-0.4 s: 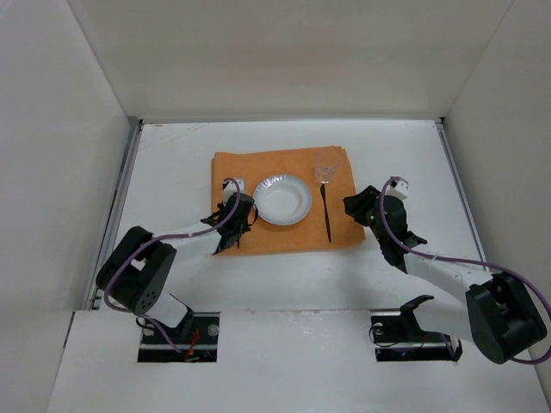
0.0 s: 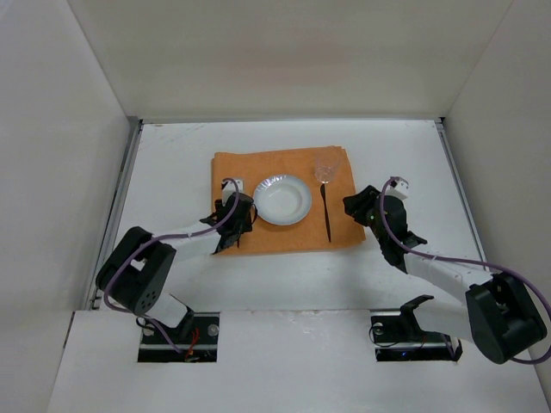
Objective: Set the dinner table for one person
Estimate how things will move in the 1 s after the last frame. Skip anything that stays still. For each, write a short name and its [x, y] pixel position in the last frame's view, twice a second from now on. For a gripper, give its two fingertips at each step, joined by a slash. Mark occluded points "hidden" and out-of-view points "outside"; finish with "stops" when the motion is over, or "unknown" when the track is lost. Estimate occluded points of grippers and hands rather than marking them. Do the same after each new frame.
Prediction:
robot's left gripper: [231, 221]/[244, 220] [203, 202]/[235, 192] [160, 252]/[177, 225]
robot's right gripper: [345, 198]/[355, 203] [351, 194]/[361, 200] [363, 194]/[373, 203]

